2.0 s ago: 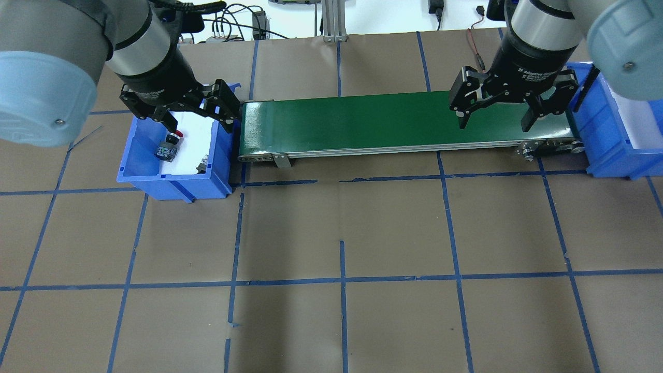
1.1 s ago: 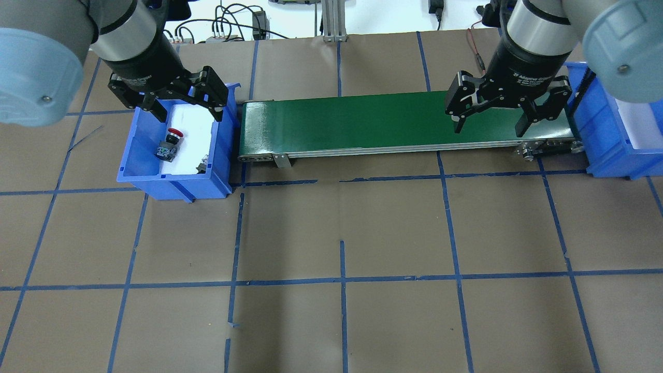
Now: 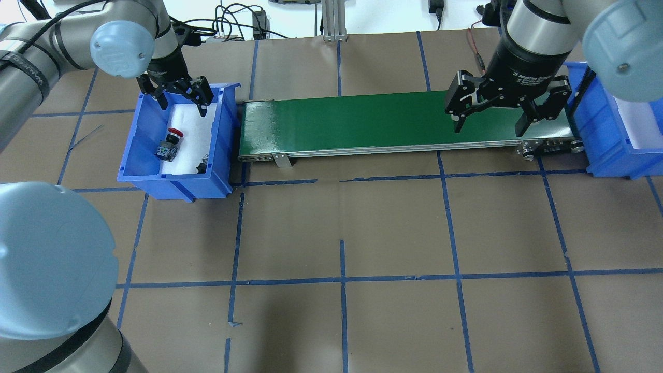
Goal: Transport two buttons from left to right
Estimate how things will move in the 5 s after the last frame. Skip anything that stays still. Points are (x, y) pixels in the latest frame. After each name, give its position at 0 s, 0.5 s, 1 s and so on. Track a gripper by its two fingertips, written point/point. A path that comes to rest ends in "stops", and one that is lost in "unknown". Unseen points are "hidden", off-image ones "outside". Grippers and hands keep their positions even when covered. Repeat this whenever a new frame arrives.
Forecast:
red-capped push button: (169, 145) (169, 145) (169, 145) (169, 145) (169, 145) (169, 145) (169, 141) (169, 135) (170, 128) (191, 112) (243, 103)
robot's left gripper: (166, 107)/(201, 113) (171, 96)/(192, 117) (179, 107)/(189, 131) (171, 119)/(179, 141) (168, 121)/(172, 135) (169, 122)/(173, 133) (171, 125)/(174, 135) (173, 128)/(174, 131) (169, 119)/(170, 121) (170, 91)/(171, 93) (245, 80)/(245, 82)

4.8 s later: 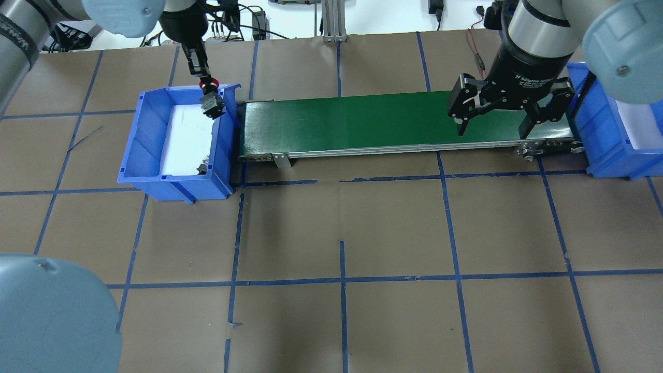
red-capped push button: (211, 99) (271, 109) (280, 120) (282, 124) (287, 125) (293, 125) (298, 125) (303, 124) (308, 124) (313, 124) (319, 124)
robot's left gripper: (207, 79)/(207, 81) (271, 91)/(272, 93) (277, 103)/(277, 105) (275, 107)/(275, 110) (255, 79)/(259, 105) (173, 85)/(183, 107) (169, 130)/(179, 149) (187, 146)/(198, 162) (196, 159)/(208, 174) stops
robot's right gripper: (462, 131)/(519, 134) (464, 138)/(520, 141) (481, 136)/(539, 136) (467, 122)/(525, 125) (465, 104)/(521, 106) (462, 99)/(518, 100) (458, 110)/(512, 110) (457, 112)/(510, 112) (456, 114)/(507, 113) (462, 109)/(509, 108) (464, 108)/(507, 109)

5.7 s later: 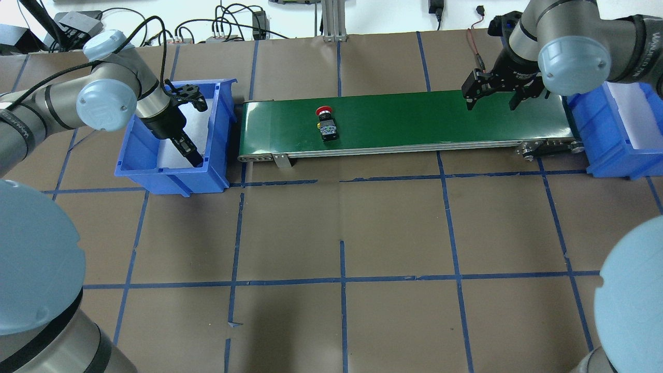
red-capped push button: (326, 123) (332, 123) (337, 123) (342, 122) (347, 122) (352, 122) (357, 122) (363, 122) (368, 121) (373, 121) (379, 121)
yellow-capped push button: (198, 164) (185, 141) (196, 122) (228, 112) (259, 114) (275, 119) (281, 122) (286, 123) (291, 123) (296, 123) (301, 122)
robot's left gripper: (200, 163)/(206, 170) (186, 141)/(192, 148) (161, 99)/(172, 105) (209, 98)/(225, 99) (258, 112)/(274, 112) (268, 117)/(283, 117) (267, 116)/(292, 117) (237, 102)/(277, 102) (190, 114)/(239, 117) (169, 131)/(221, 136) (163, 124)/(215, 130)
robot's right gripper: (471, 106)/(510, 107) (468, 106)/(505, 104) (464, 104)/(500, 102) (463, 105)/(498, 104) stops

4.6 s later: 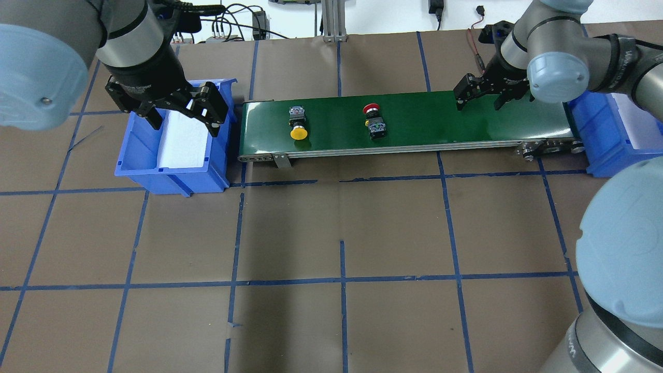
red-capped push button: (375, 121) (380, 121) (385, 120) (391, 120) (396, 120) (401, 119) (407, 119) (412, 119) (417, 118) (423, 118) (428, 118)
yellow-capped push button: (297, 122) (303, 122) (308, 122) (313, 122) (319, 121) (324, 121) (329, 121) (334, 120) (340, 120) (345, 120) (350, 120)
robot's left gripper: (163, 126)/(216, 132) (164, 124)/(216, 129) (155, 126)/(207, 128) stops

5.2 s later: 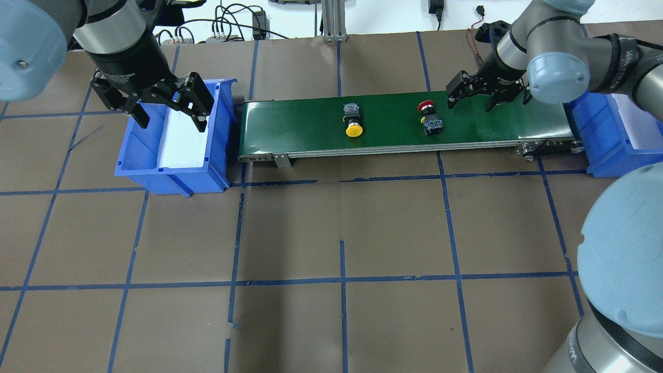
red-capped push button: (430, 118) (436, 118) (441, 117) (447, 117) (453, 117) (459, 117) (465, 116) (500, 108) (545, 97) (590, 86) (627, 77)
yellow-capped push button: (352, 120) (358, 120) (364, 119) (369, 119) (375, 118) (380, 118) (385, 118) (391, 118) (396, 117) (402, 117) (408, 116)
robot's right gripper: (452, 105)/(485, 108) (451, 106)/(485, 109) (451, 107)/(485, 110) (452, 107)/(486, 110) (451, 111)/(485, 114) (451, 120)/(486, 124) (455, 125)/(488, 128) (464, 127)/(480, 128) (498, 110)/(516, 110) (586, 96)/(607, 96) (648, 80)/outside

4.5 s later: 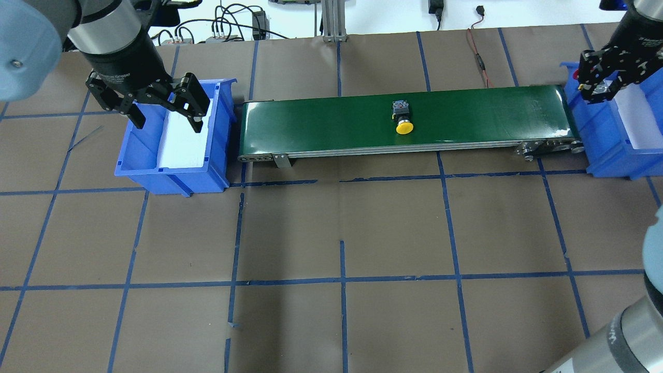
red-capped push button: (590, 86) (627, 77) (637, 89) (645, 131) (651, 142) (651, 142) (651, 142) (651, 142) hidden hidden hidden
yellow-capped push button: (402, 117) (408, 116) (414, 116) (420, 116) (426, 115) (432, 115) (437, 115) (443, 114) (449, 114) (459, 114) (505, 98)
robot's left gripper: (146, 125)/(198, 128) (147, 125)/(199, 128) (158, 129)/(211, 126) (156, 114)/(208, 112) (151, 112)/(203, 111) stops
robot's right gripper: (586, 96)/(607, 96) (648, 80)/outside (652, 87)/outside (638, 85)/outside (584, 77)/(627, 72) (499, 92)/(540, 87) (459, 90)/(498, 89) (431, 96)/(468, 96) (431, 102)/(466, 101) (451, 111)/(469, 109) (470, 92)/(487, 90)

